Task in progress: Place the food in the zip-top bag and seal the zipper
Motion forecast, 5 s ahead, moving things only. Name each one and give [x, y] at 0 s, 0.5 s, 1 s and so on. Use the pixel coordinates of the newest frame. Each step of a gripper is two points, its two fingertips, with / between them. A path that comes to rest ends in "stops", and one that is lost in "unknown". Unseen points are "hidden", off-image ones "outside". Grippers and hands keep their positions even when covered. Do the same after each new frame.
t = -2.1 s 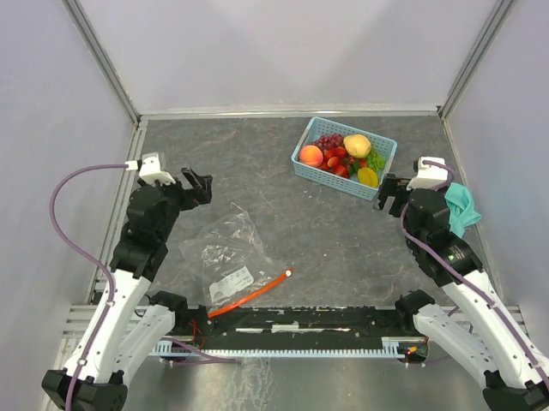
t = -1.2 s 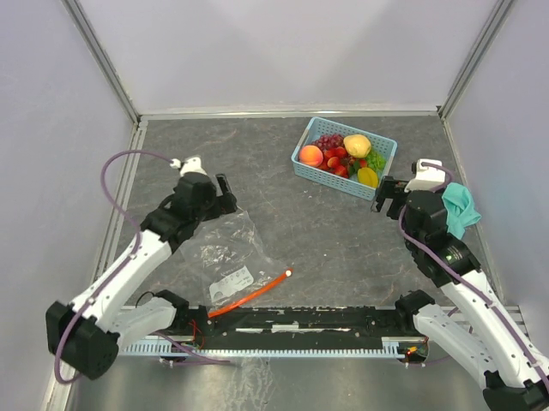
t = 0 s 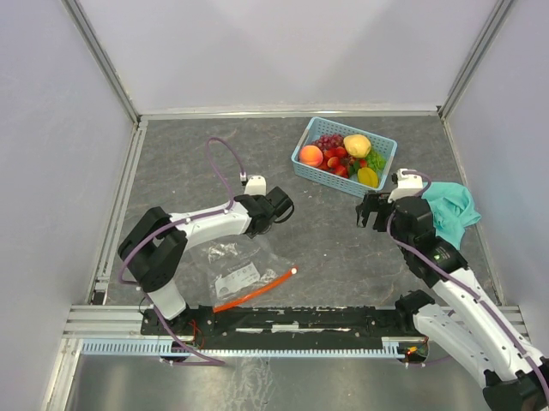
clear zip-top bag with orange zipper: [239, 261] [245, 247] [250, 222] [249, 206] [249, 201] [251, 204] [253, 207] [255, 209] [264, 204] [270, 200] [264, 206]
robot's left gripper: [246, 223]/[249, 223] [243, 208]/[243, 208] [240, 185]/[240, 185] [233, 169]/[233, 169] [233, 167]/[233, 167] [234, 170]/[234, 170] [235, 179]/[235, 179] [225, 192]/[237, 181] [215, 194]/[238, 187] [248, 202]/[274, 204] [269, 208]/[292, 216]
robot's right gripper: [358, 206]/[387, 206] [340, 208]/[367, 203] [324, 206]/[347, 198] [300, 212]/[317, 200] [287, 218]/[297, 208] [281, 218]/[290, 209] [279, 205]/[279, 205] [283, 204]/[283, 204] [294, 198]/[294, 198] [297, 193]/[297, 193] [297, 203]/[297, 203]

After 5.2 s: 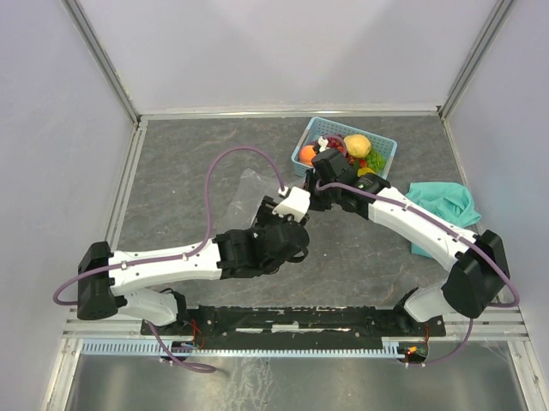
clear zip-top bag with orange zipper: [262, 208] [257, 211] [263, 213] [269, 214] [268, 211] [265, 207] [263, 204] [258, 198] [253, 193] [251, 189] [250, 188]
robot's left gripper: [270, 209]/[290, 217] [269, 212]/[279, 216] [270, 210]/[270, 210] [269, 203]/[269, 203] [274, 200]/[274, 200] [269, 193]/[270, 193] [264, 194]/[272, 194] [249, 185]/[249, 185] [241, 173]/[241, 173] [240, 169]/[240, 169] [248, 176]/[248, 176]
robot's right gripper: [297, 205]/[297, 205] [293, 207]/[293, 207] [283, 205]/[289, 206] [286, 198]/[295, 201] [283, 200]/[292, 203] [290, 202]/[290, 202] [289, 193]/[289, 193] [306, 188]/[306, 188] [288, 179]/[298, 179] [306, 159]/[330, 155] [340, 150]/[366, 145]

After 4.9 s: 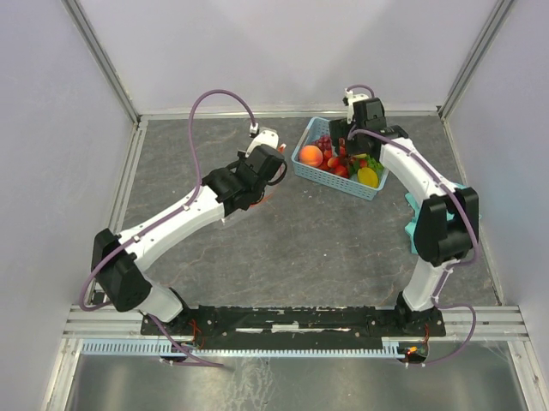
yellow pear: [357, 146] [357, 146] [358, 148] [357, 144] [346, 153] [322, 178] [301, 194] [292, 191] [290, 184] stops
robot's left gripper: [247, 174]/[247, 174] [249, 180]/[249, 180] [249, 180]/[249, 180] [252, 179]/[252, 179] [260, 173]/[260, 173] [265, 178]/[265, 178] [268, 179]/[268, 179] [273, 182]/[273, 182] [280, 183]/[280, 183] [293, 186]/[293, 186] [292, 182]/[292, 182]
robot's right gripper: [336, 150]/[363, 146] [350, 147]/[375, 142] [345, 151]/[364, 146] [345, 147]/[366, 143] [335, 151]/[356, 155] [308, 173]/[328, 180] [289, 195]/[307, 205] [279, 183]/[296, 195] [277, 174]/[292, 187] [277, 171]/[290, 184] [280, 177]/[294, 184]

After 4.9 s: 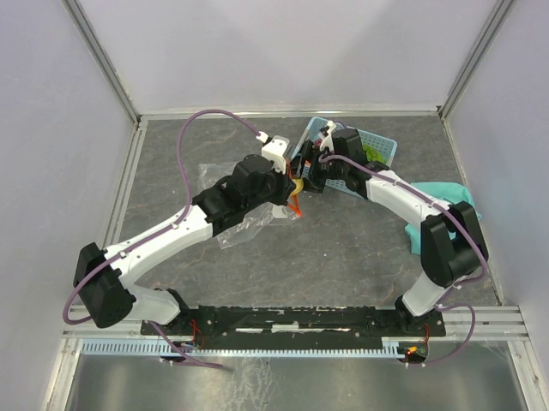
clear zip-top bag with orange zipper: [247, 198] [247, 190] [247, 186] [250, 190] [256, 197] [260, 212] [259, 214] [258, 214] [244, 218] [237, 222] [232, 223]
yellow pear: [292, 184] [291, 181] [291, 184] [293, 188] [296, 189] [289, 184] [291, 186] [293, 189] [287, 199] [283, 203] [281, 204]
robot's left gripper: [295, 185]/[295, 185] [287, 176]/[287, 176] [286, 172]/[286, 172] [290, 179]/[290, 179] [291, 193]/[291, 193] [288, 193]/[288, 193] [290, 191]/[290, 191] [279, 196]/[280, 196] [261, 188]/[271, 188] [254, 190]/[266, 189] [256, 194]/[256, 194]
robot's right gripper: [279, 176]/[294, 186] [280, 173]/[294, 176] [277, 184]/[292, 182] [276, 185]/[292, 188] [286, 185]/[306, 187] [276, 191]/[291, 183] [273, 194]/[286, 184] [284, 200]/[299, 187] [278, 209]/[293, 196] [275, 213]/[289, 200] [273, 213]/[288, 200]

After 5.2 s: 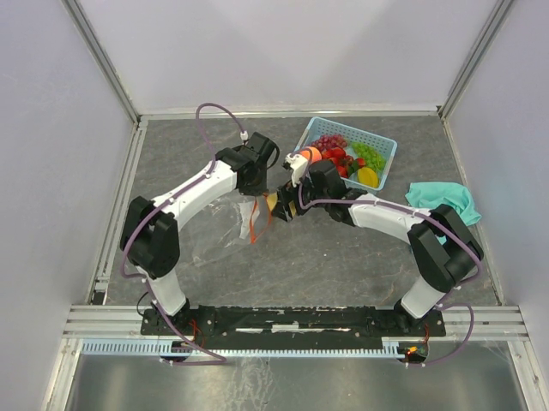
clear zip-top bag with orange zipper: [230, 223] [241, 203] [257, 176] [268, 177] [272, 184] [268, 191] [265, 195] [261, 189] [257, 182] stops
yellow pear: [280, 204] [279, 200] [279, 196] [289, 182] [292, 176] [268, 207] [248, 228] [248, 220] [249, 212] [244, 216] [244, 217]
robot's left gripper: [258, 194]/[258, 194] [266, 183]/[266, 183] [287, 173]/[287, 173] [293, 170]/[293, 170] [298, 179]/[298, 179] [289, 175]/[289, 175] [278, 170]/[278, 170] [258, 164]/[258, 164] [251, 156]/[251, 156] stops
robot's right gripper: [273, 213]/[287, 200] [269, 209]/[286, 202] [268, 193]/[283, 193] [278, 180]/[295, 179] [284, 172]/[300, 171] [283, 185]/[302, 181] [283, 186]/[302, 180] [303, 167]/[325, 157] [313, 162]/[336, 154] [305, 156]/[326, 149] [299, 161]/[319, 154]

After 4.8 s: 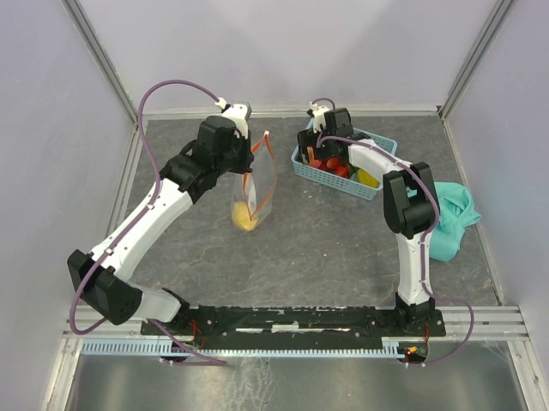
orange peach: [312, 158] [314, 158] [316, 159] [319, 159] [322, 152] [324, 142] [278, 165] [262, 179] [265, 187] [263, 203] [252, 196]
robot's left gripper: [252, 157]/[252, 157] [254, 158]/[254, 158] [254, 158]/[254, 158] [255, 159]/[255, 159] [255, 159]/[255, 159] [255, 159]/[255, 159] [255, 159]/[255, 159] [256, 161]/[256, 161] [262, 164]/[262, 164] [265, 166]/[265, 166] [260, 164]/[260, 164]
robot's right gripper: [300, 159]/[320, 152] [300, 162]/[319, 155] [304, 168]/[324, 162] [304, 171]/[322, 167] [309, 158]/[328, 153] [312, 146]/[334, 138] [269, 183]/[284, 162] [255, 196]/[267, 172] [261, 198]/[275, 178] [261, 190]/[281, 170] [272, 191]/[294, 170]

